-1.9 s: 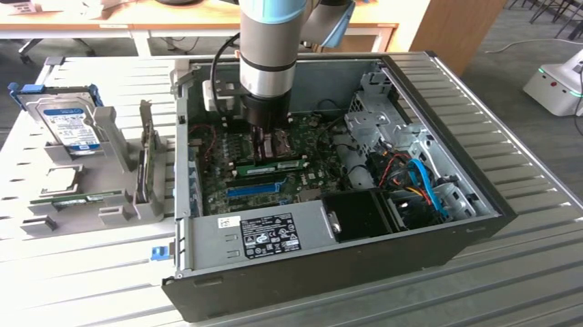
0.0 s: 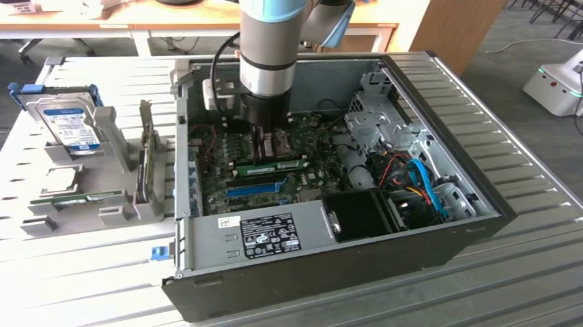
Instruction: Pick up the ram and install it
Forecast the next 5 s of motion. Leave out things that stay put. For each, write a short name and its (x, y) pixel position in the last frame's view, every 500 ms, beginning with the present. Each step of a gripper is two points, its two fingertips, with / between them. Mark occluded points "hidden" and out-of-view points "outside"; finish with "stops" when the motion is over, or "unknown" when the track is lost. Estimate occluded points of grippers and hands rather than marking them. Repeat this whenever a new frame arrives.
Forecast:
robot gripper: (261, 163)/(261, 161) (261, 160)/(261, 158) (261, 157)/(261, 154) (261, 154)/(261, 151) (261, 151)/(261, 148) (261, 147)/(261, 144) (262, 144)/(262, 141) (262, 140)/(262, 138) (262, 137)/(262, 134) (262, 133)/(262, 130) (263, 131)/(263, 128)

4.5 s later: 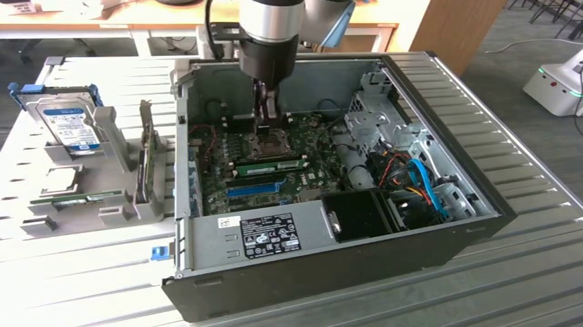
robot gripper: (262, 133)/(262, 130) (263, 131)/(263, 128) (263, 129)/(263, 126) (264, 127)/(264, 124) (264, 125)/(264, 122) (267, 124)/(267, 122) (269, 124)/(269, 122) (272, 124)/(272, 122) (275, 124)/(275, 122) (278, 124)/(278, 122) (280, 124)/(280, 122)

